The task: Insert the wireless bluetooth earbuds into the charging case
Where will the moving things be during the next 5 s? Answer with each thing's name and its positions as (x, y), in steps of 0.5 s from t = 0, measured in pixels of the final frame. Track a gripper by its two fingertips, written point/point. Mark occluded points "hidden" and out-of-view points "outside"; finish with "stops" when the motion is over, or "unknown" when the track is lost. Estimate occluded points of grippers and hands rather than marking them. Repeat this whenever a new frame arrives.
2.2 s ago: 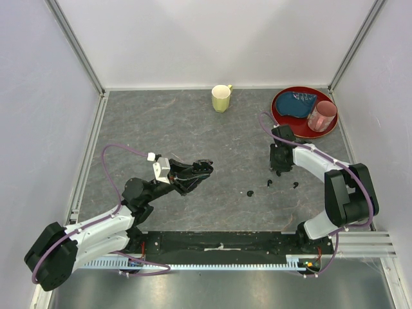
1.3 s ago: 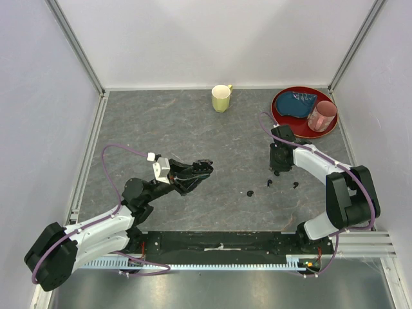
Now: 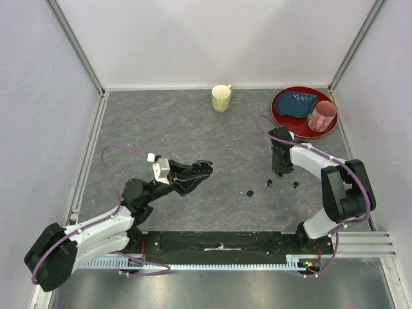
black earbud: (280, 174) (281, 174) (281, 175) (281, 175) (281, 175) (282, 175) (282, 175) (275, 165) (257, 151) (237, 147) (230, 165)
robot's right gripper: (278, 172)/(282, 172) (279, 172)/(282, 172) (279, 174)/(283, 174) (280, 173)/(283, 174) (280, 174)/(282, 174) (282, 174)/(283, 174) (283, 174)/(284, 174) (281, 173)/(281, 173) (256, 143)/(256, 143) (240, 148)/(240, 148) (233, 167)/(233, 167)

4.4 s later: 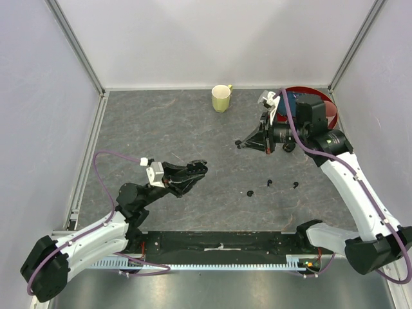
open black charging case: (198, 167) (201, 170) (206, 174) (208, 176) (208, 176) (208, 176) (207, 174) (206, 172) (204, 171) stops
black earbud: (238, 143) (232, 162) (222, 173) (215, 177) (213, 177) (211, 176) (210, 174) (209, 172) (206, 171) stops
robot's left gripper: (202, 169)/(204, 173) (206, 173)/(208, 178) (211, 176)/(212, 182) (212, 178)/(213, 184) (213, 180)/(213, 186) (213, 179)/(213, 185) (212, 176)/(213, 182) (211, 175)/(212, 181) (208, 173)/(209, 179) stops
robot's right gripper: (241, 144)/(241, 144) (235, 164)/(235, 164) (225, 173)/(225, 173) (218, 179)/(218, 179) (216, 179)/(216, 179) (214, 179)/(214, 179) (216, 179)/(216, 173) (218, 167)/(220, 155) (237, 145)/(249, 136) (253, 159)/(262, 159) (250, 182)/(258, 183)

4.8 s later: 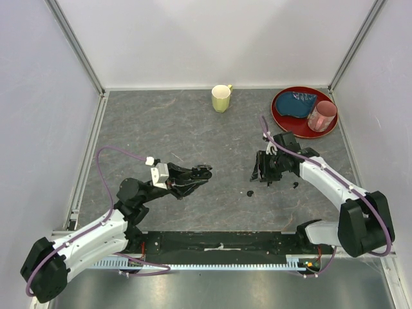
black earbud: (250, 193) (250, 193) (250, 193) (249, 194) (250, 194) (250, 193) (250, 193) (250, 193) (248, 191) (244, 188) (240, 185)
robot's right gripper: (251, 179)/(259, 180) (248, 185)/(256, 186) (245, 191)/(253, 191) (244, 192)/(253, 190) (247, 191)/(254, 190) (248, 190)/(252, 189) (244, 188)/(254, 186) (248, 192)/(255, 190) (247, 194)/(255, 192) (247, 193)/(251, 192) (236, 176)/(241, 178)

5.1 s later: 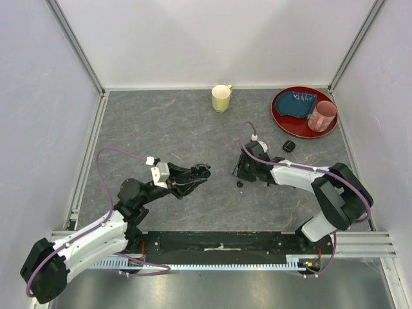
robot's right gripper: (234, 174)/(240, 176) (238, 166)/(247, 169) (240, 184)/(244, 187) (235, 185)/(239, 187) (237, 184)/(240, 186) (238, 184)/(241, 186) (239, 182)/(243, 185) (238, 181)/(241, 183) (235, 180)/(237, 183) stops

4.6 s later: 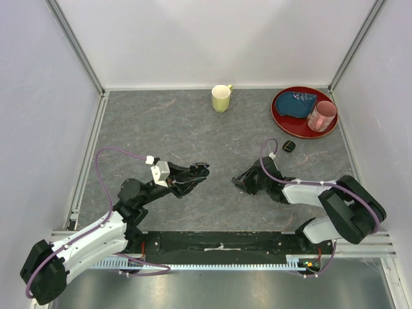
robot's right gripper: (234, 181)/(236, 184) (233, 180)/(236, 183) (237, 178)/(239, 180) (237, 177)/(239, 179) (238, 174)/(240, 177) (238, 170)/(242, 174) (237, 178)/(242, 183) (232, 180)/(235, 184) (234, 178)/(236, 181) (234, 176)/(236, 179) (235, 175)/(236, 176)

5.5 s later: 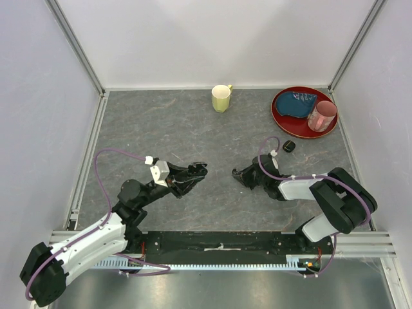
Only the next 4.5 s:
black earbud: (234, 171) (236, 170) (238, 169) (238, 169) (238, 169) (238, 169) (238, 169) hidden hidden (238, 133)
robot's right gripper: (235, 175)/(235, 175) (239, 171)/(240, 172) (237, 154)/(242, 156) (235, 167)/(238, 166) (233, 170)/(236, 169) (235, 169)/(238, 168) (237, 168)/(239, 167) (240, 166)/(240, 166) (239, 162)/(239, 162) (238, 139)/(238, 139)

